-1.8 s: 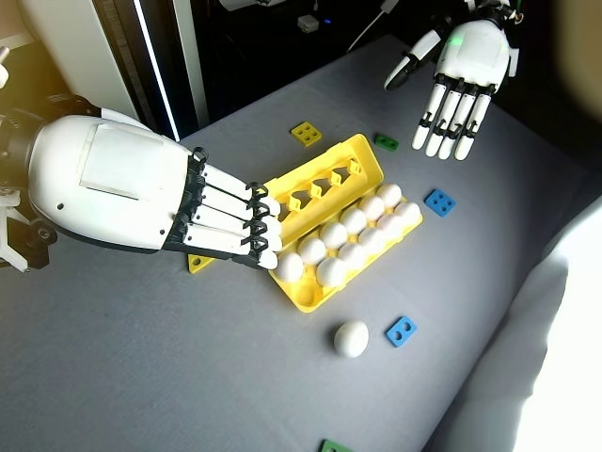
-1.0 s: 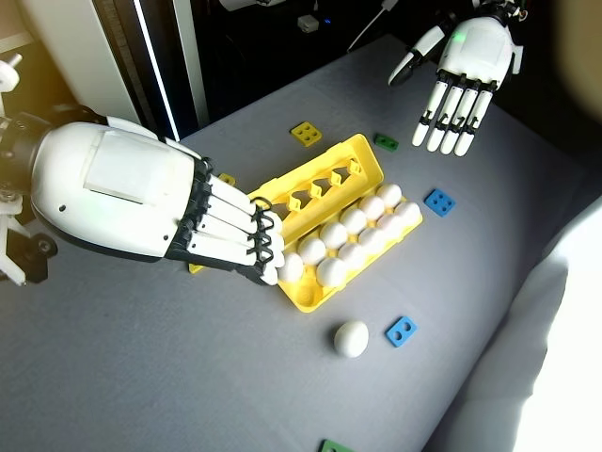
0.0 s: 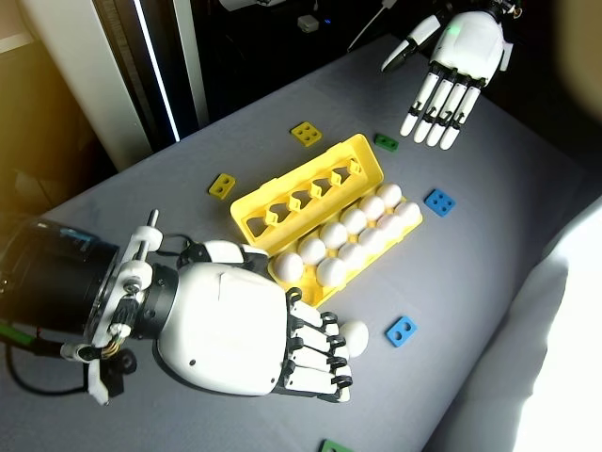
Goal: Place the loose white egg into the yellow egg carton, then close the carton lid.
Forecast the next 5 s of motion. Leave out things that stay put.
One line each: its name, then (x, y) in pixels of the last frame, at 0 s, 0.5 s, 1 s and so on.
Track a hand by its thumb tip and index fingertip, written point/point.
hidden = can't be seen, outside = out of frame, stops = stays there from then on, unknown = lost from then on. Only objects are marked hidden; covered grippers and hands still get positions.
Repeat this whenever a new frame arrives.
left robot hand: (280, 268)/(342, 343) (296, 286)/(351, 337) (311, 303)/(360, 332) (326, 320)/(369, 327) (334, 323)/(376, 332) (338, 320)/(382, 329) (344, 316)/(390, 324) (348, 317)/(397, 325) (350, 317)/(399, 324) (349, 317)/(395, 325) (345, 320)/(389, 328)
right robot hand: (383, 71)/(404, 134) (377, 66)/(392, 130) (370, 62)/(381, 127) (364, 57)/(370, 123) (365, 63)/(373, 128) stops

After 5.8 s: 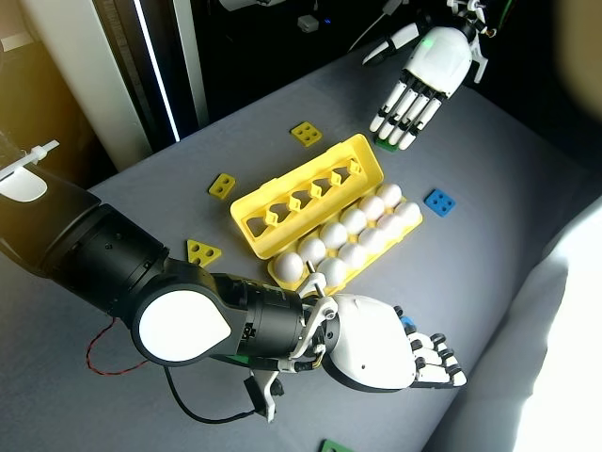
white egg: hidden hidden hidden hidden hidden (340, 285) (331, 284) (323, 282) stops
left robot hand: (340, 324)/(378, 334) (340, 325)/(376, 335) (340, 326)/(373, 336) (348, 320)/(391, 335) (353, 276)/(396, 289) (328, 272)/(372, 304) (314, 270)/(356, 306) (308, 267)/(348, 304) stops

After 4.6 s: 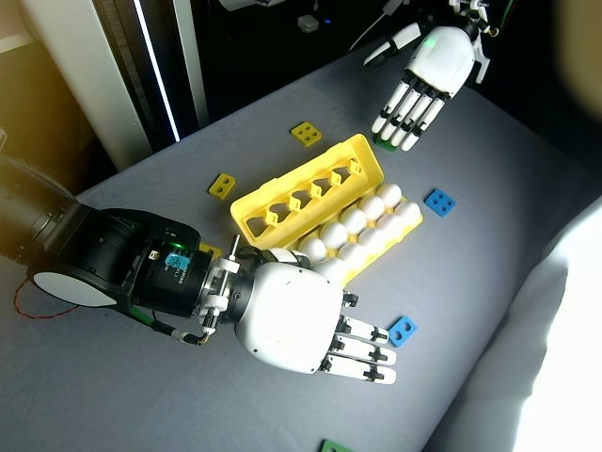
white egg: (324, 280) (322, 280) (320, 282) hidden hidden (309, 290) stops
yellow egg carton lid: (307, 196) (307, 196) (307, 196) (307, 196) (307, 196) (307, 196) (307, 196) (307, 196) (307, 196) (308, 195) (331, 210)
left robot hand: (309, 265)/(347, 301) (309, 265)/(348, 303) (309, 264)/(356, 305) (309, 260)/(367, 307) (302, 258)/(386, 318) (276, 205)/(351, 240) (252, 179)/(322, 201) (233, 179)/(307, 202) (218, 179)/(295, 203) (217, 174)/(295, 203) (216, 171)/(292, 203)
right robot hand: (365, 65)/(374, 131) (365, 65)/(374, 131) (363, 64)/(373, 131) (363, 65)/(373, 132) (362, 67)/(374, 135) (360, 71)/(371, 137) (353, 75)/(365, 139) (344, 79)/(357, 140) (335, 84)/(349, 142) (331, 86)/(346, 143) (340, 87)/(353, 150)

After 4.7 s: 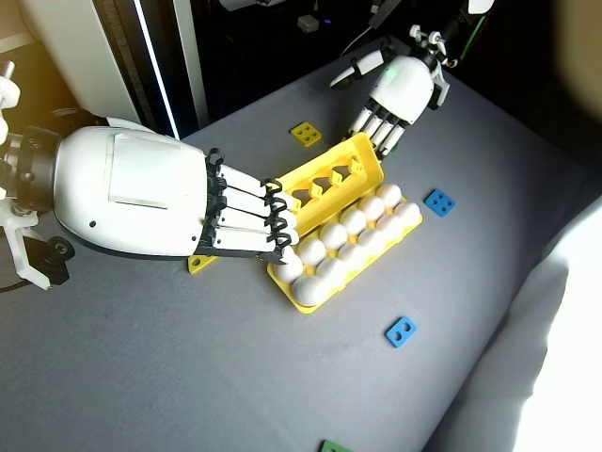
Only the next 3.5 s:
yellow egg carton lid: (309, 195) (346, 219) (349, 234) stops
left robot hand: (216, 171)/(294, 203) (216, 171)/(290, 203) (211, 172)/(286, 204) (211, 172)/(284, 206) (212, 170)/(285, 203) (212, 166)/(284, 199) (211, 163)/(283, 196) (211, 160)/(283, 192)
right robot hand: (331, 87)/(345, 142) (345, 87)/(358, 155) (353, 93)/(371, 167) (354, 90)/(371, 161) (375, 59)/(395, 130) (388, 18)/(404, 84) (368, 32)/(386, 95) (361, 39)/(377, 104)

